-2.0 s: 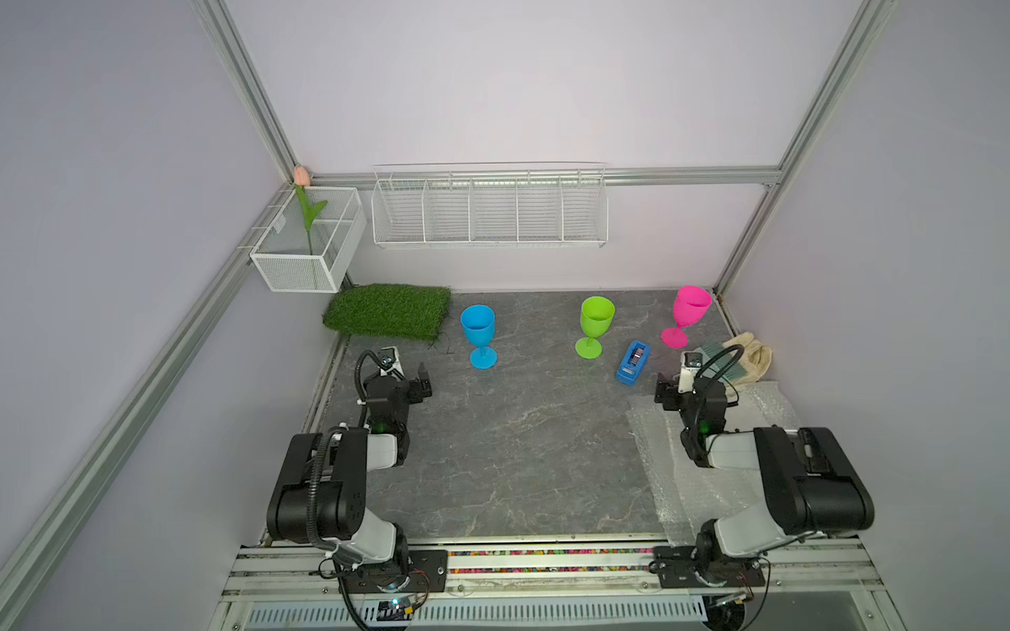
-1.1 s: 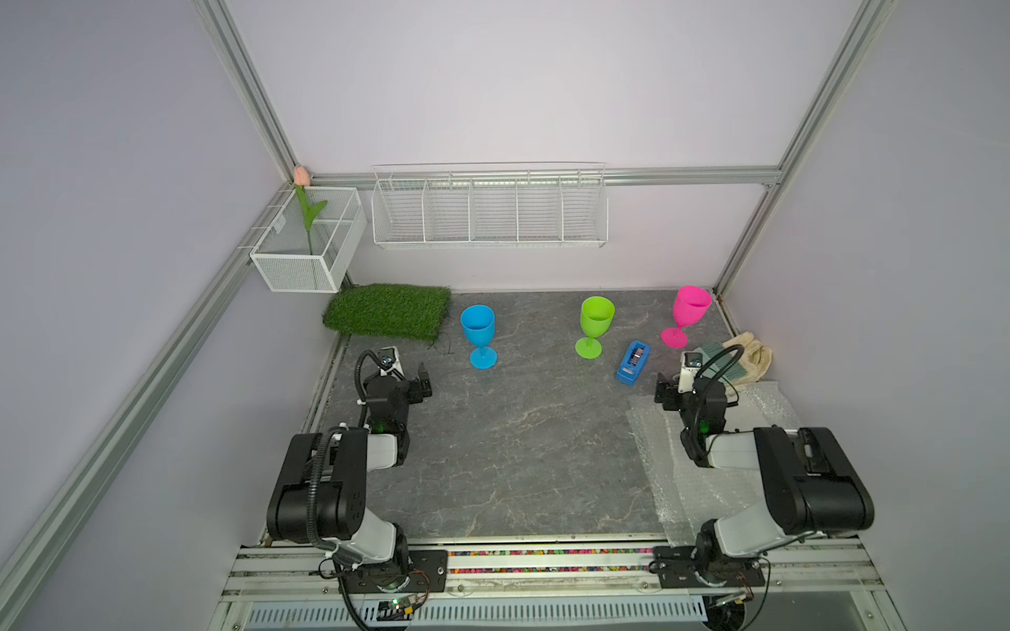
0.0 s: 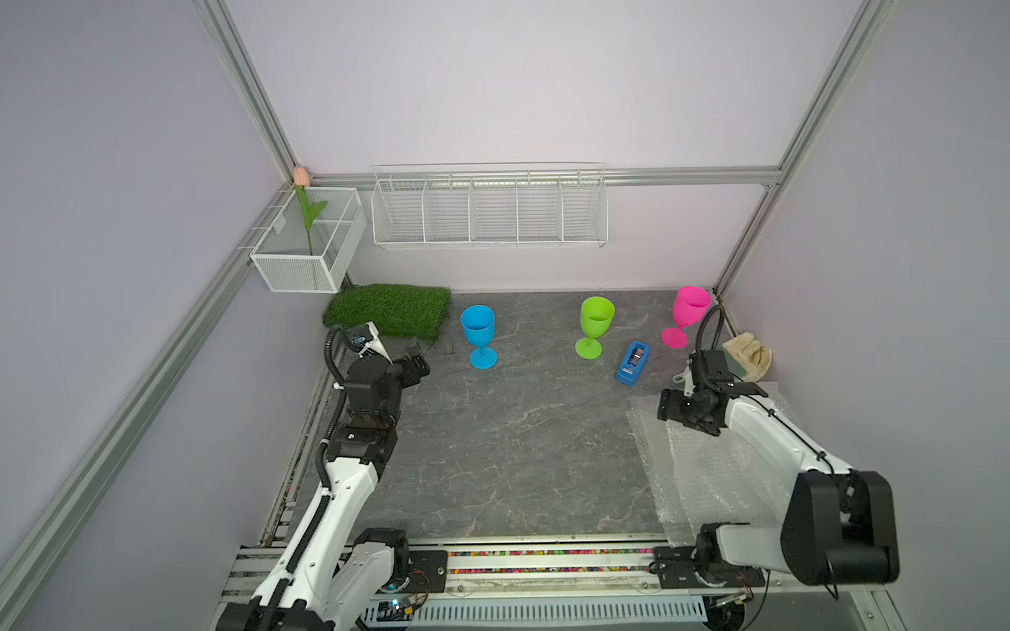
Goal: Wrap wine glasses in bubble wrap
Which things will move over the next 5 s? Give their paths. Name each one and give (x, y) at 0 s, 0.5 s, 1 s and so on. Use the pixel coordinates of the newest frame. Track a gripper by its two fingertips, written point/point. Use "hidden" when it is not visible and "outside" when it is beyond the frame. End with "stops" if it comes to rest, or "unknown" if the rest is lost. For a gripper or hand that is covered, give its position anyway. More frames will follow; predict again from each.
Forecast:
bubble wrap sheet: (732, 457) (732, 457) (730, 456) (701, 447) (590, 441) (554, 445) (554, 442) (553, 440) (538, 427) (531, 441) (525, 449)
robot's left gripper: (375, 354)/(415, 340) (374, 367)/(415, 353) (376, 369)/(417, 356) (378, 359)/(417, 347) (404, 364)/(438, 356) (448, 395)/(477, 389) (475, 436)/(498, 428) (495, 445)/(499, 443) (481, 420)/(482, 420) (457, 432)/(459, 432) (445, 422)/(456, 422)
robot's right gripper: (660, 411)/(692, 420) (672, 427)/(683, 430) (684, 412)/(685, 412) (653, 392)/(654, 392) (543, 397)/(545, 398) (516, 393)/(537, 391) (550, 426)/(573, 413) (563, 422)/(566, 421) (582, 399)/(585, 398) (603, 420)/(606, 420) (611, 413)/(630, 411)

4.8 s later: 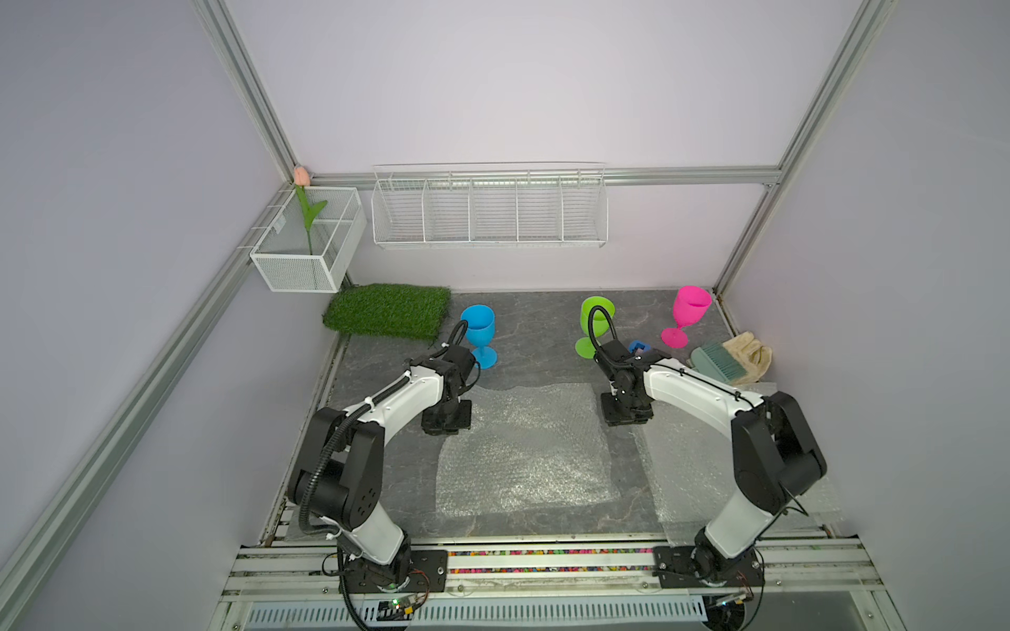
robot's left gripper: (451, 433)/(453, 433) (446, 416)/(459, 416) (457, 445)/(464, 444) (452, 423)/(460, 421) (422, 399)/(431, 396) (424, 402)/(432, 399) (428, 406)/(437, 402) (432, 407)/(441, 403) (433, 408)/(442, 404) (441, 421)/(449, 416) (447, 434)/(455, 430)
robot's right gripper: (612, 422)/(628, 420) (566, 410)/(581, 411) (575, 431)/(590, 432) (566, 411)/(595, 408) (521, 368)/(545, 354) (484, 347)/(505, 330) (470, 342)/(491, 324) (462, 338)/(483, 320) (458, 336)/(481, 316) (462, 332)/(481, 315) (473, 319)/(493, 306)

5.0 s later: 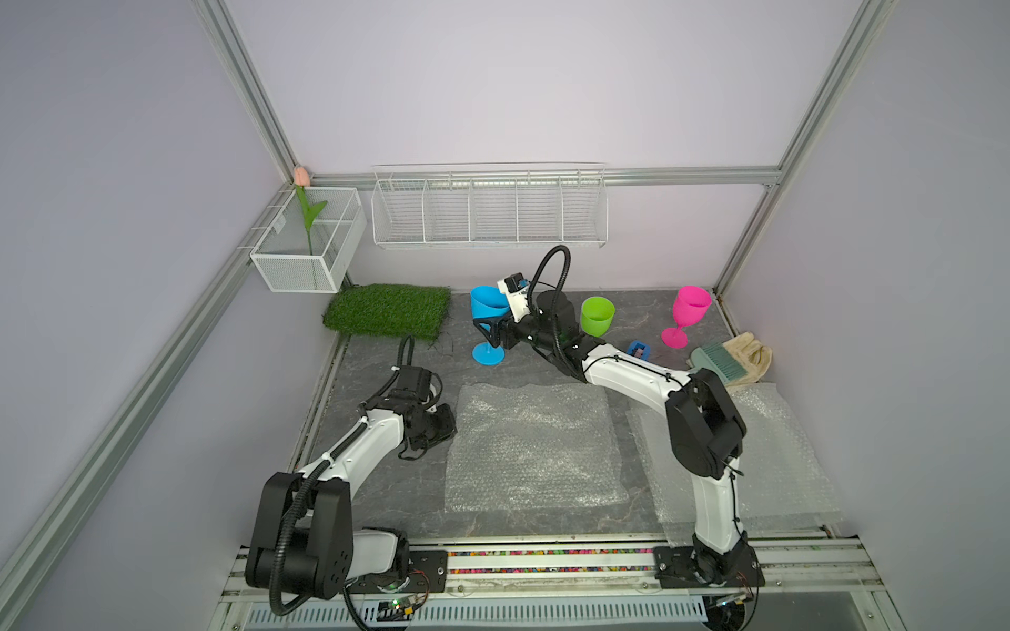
blue wine glass: (489, 322) (500, 390) (488, 431) (484, 447) (483, 448) (485, 445) (495, 444) (506, 442) stops
robot's left gripper: (447, 436)/(456, 431) (446, 448)/(457, 443) (456, 441)/(460, 439) (459, 441)/(460, 441) (459, 441)/(460, 440) (460, 435)/(461, 435) (480, 422)/(481, 422) (511, 418)/(512, 418) (525, 419)/(526, 419) (527, 419)/(528, 419) (501, 412)/(523, 409)
robot's right gripper: (474, 320)/(494, 308) (487, 380)/(505, 386) (471, 424)/(490, 435) (469, 433)/(493, 443) (475, 426)/(503, 435) (501, 423)/(519, 428) (508, 430)/(517, 432) (520, 436)/(527, 438) (527, 407)/(538, 412) (523, 407)/(527, 409) (532, 407)/(533, 407)

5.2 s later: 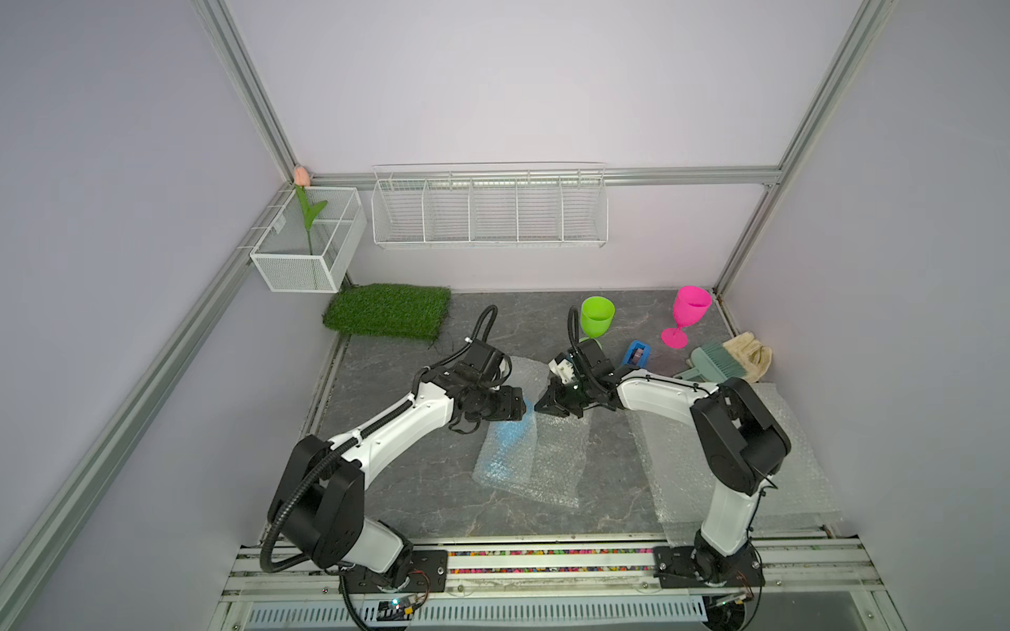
robot's left gripper: (493, 412)/(524, 410) (502, 413)/(538, 415) (512, 419)/(541, 421) (504, 425)/(527, 418) (495, 430)/(514, 420) (486, 427)/(509, 419) stops
robot's right gripper: (535, 408)/(536, 409) (545, 416)/(545, 416) (551, 417)/(554, 418) (542, 413)/(555, 417) (518, 453)/(522, 454) (529, 471)/(534, 471) (551, 445)/(564, 449) (535, 444)/(546, 454) (530, 436)/(533, 444) (537, 436)/(541, 440) (540, 447)/(541, 448)

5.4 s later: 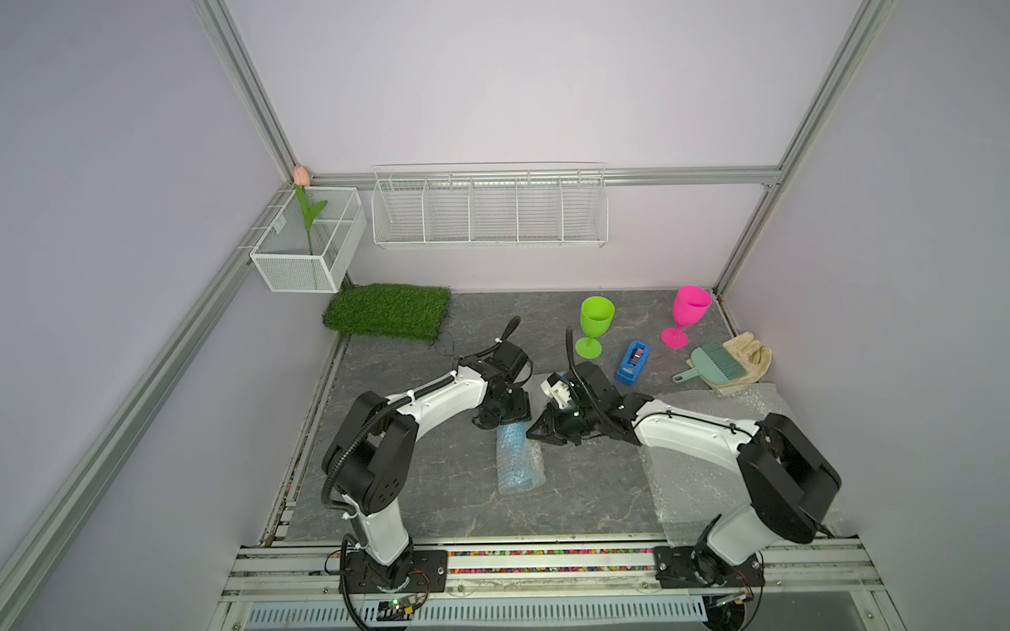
blue wine glass: (516, 445) (523, 445) (526, 445) (527, 446) (525, 450) (529, 455) (539, 458) (546, 461) (553, 462) stops
bubble wrap sheet: (519, 432) (526, 430) (529, 429) (528, 431) (524, 444) (524, 452) (527, 455) (530, 458) (534, 459) stops
robot's left gripper: (501, 423)/(527, 418) (506, 423)/(532, 415) (508, 424)/(532, 414) (503, 427)/(530, 415) (468, 419)/(504, 401) (456, 433)/(486, 420) (421, 422)/(455, 408) (489, 391)/(513, 406) (507, 430)/(516, 450) (506, 448)/(506, 450) (506, 438)/(513, 461)
robot's right gripper: (526, 436)/(527, 436) (513, 450)/(528, 450) (511, 452)/(530, 447) (524, 449)/(525, 449) (535, 457)/(536, 456) (546, 457)/(547, 456) (557, 455)/(558, 454) (564, 459)/(564, 457) (572, 459)/(572, 457) (575, 451)/(575, 449) (576, 452)/(577, 450)

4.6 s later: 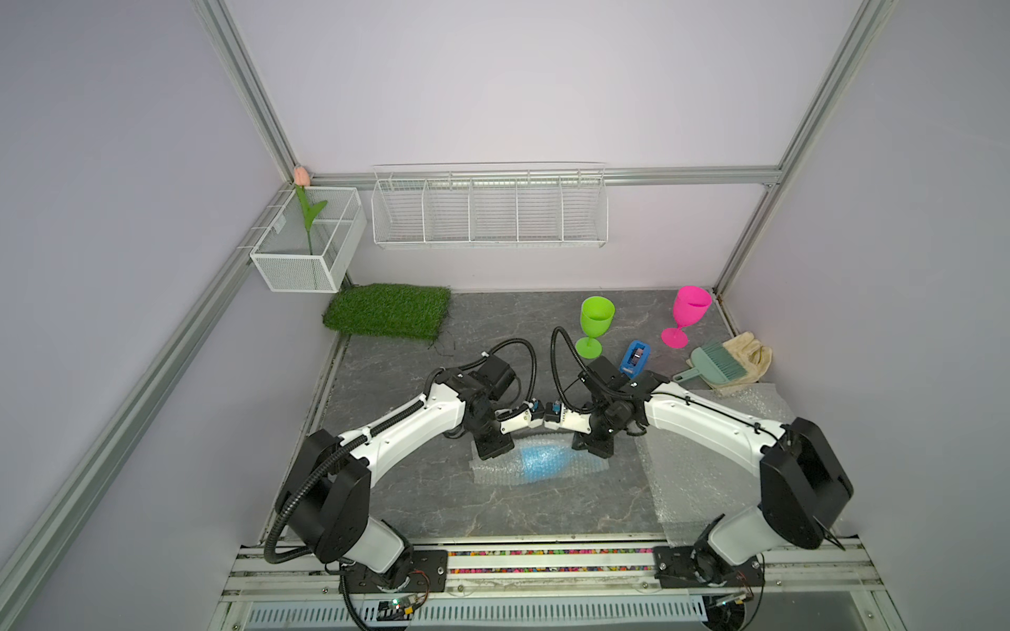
robot's left gripper: (505, 450)/(506, 452) (507, 437)/(515, 462) (510, 446)/(516, 473) (515, 445)/(520, 471) (517, 459)/(518, 468) (517, 463)/(517, 464) (514, 461)/(515, 462) (506, 458)/(506, 459) stops
robot's right gripper: (575, 448)/(575, 447) (577, 452)/(577, 451) (580, 458)/(580, 457) (577, 455)/(577, 454) (576, 453)/(576, 452) (578, 450)/(580, 438) (612, 380)/(623, 376) (648, 361)/(656, 370) (633, 360)/(639, 368) (628, 362)/(632, 368) (628, 362)/(631, 366)

